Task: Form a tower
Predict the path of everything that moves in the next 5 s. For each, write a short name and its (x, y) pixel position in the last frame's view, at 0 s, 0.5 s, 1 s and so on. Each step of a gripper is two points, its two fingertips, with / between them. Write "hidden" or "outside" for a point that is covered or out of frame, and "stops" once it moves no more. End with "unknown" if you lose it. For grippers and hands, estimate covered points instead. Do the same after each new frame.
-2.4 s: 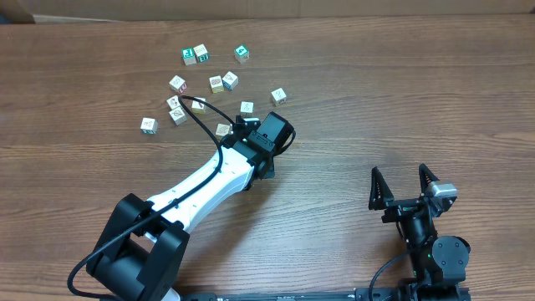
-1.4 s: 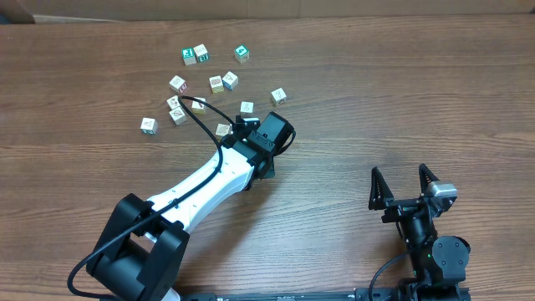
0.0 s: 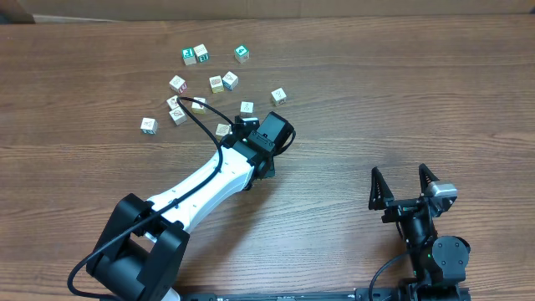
robot's left gripper: (241, 165)/(253, 164) (240, 165)/(254, 163) (233, 150)/(258, 147) (161, 34)/(197, 24) (126, 79)/(166, 66) (116, 105)/(153, 90) stops
robot's right gripper: (377, 169)/(419, 165) (377, 169)/(419, 165) (377, 169)/(419, 165) (377, 169)/(419, 165) (377, 169)/(419, 165) (377, 169)/(419, 165) (377, 169)/(419, 165) (377, 169)/(419, 165) (377, 169)/(419, 164) (386, 165)/(433, 156) (397, 84)/(448, 78)

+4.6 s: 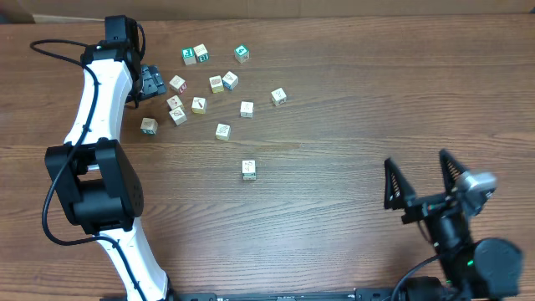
robot's right gripper: (392, 157)/(441, 147) (391, 67)/(441, 64) (327, 53)/(368, 54) (270, 67)/(295, 64) (241, 96)/(267, 94) (231, 105)/(255, 101) (235, 113)/(258, 110) (239, 108)/(256, 105) (245, 108)/(253, 106) (266, 80)/(275, 79) (288, 89)/(298, 89)

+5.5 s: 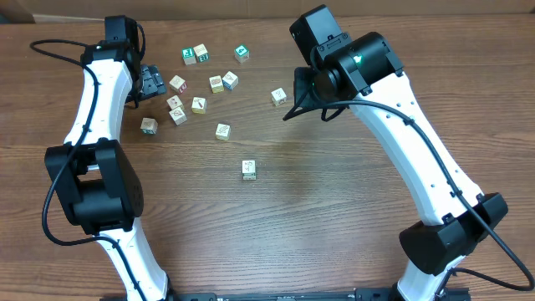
white picture block: hidden (313, 119) (287, 132) hidden hidden hidden hidden hidden hidden hidden hidden
robot's right gripper: (310, 97)/(319, 97) (311, 112)/(321, 112) (283, 125)/(292, 126) (277, 145)/(286, 145) (287, 139)/(296, 139) (279, 144)/(288, 144) (278, 144)/(286, 144) (276, 144)/(285, 143) (269, 144)/(278, 143) (249, 153)/(257, 152) (243, 161)/(251, 160)

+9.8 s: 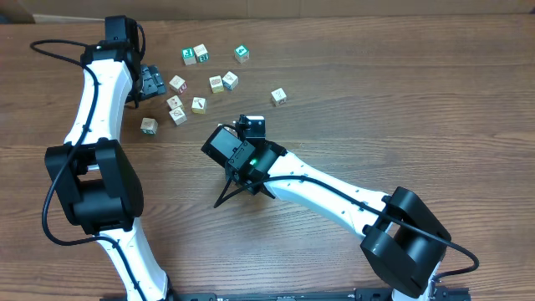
robot's right gripper: (244, 161)/(254, 160) (245, 161)/(255, 161) (239, 161)/(261, 161) (243, 114)/(273, 113) (275, 78)/(302, 76) (270, 93)/(289, 87) (274, 93)/(284, 90) (275, 96)/(286, 95) stops

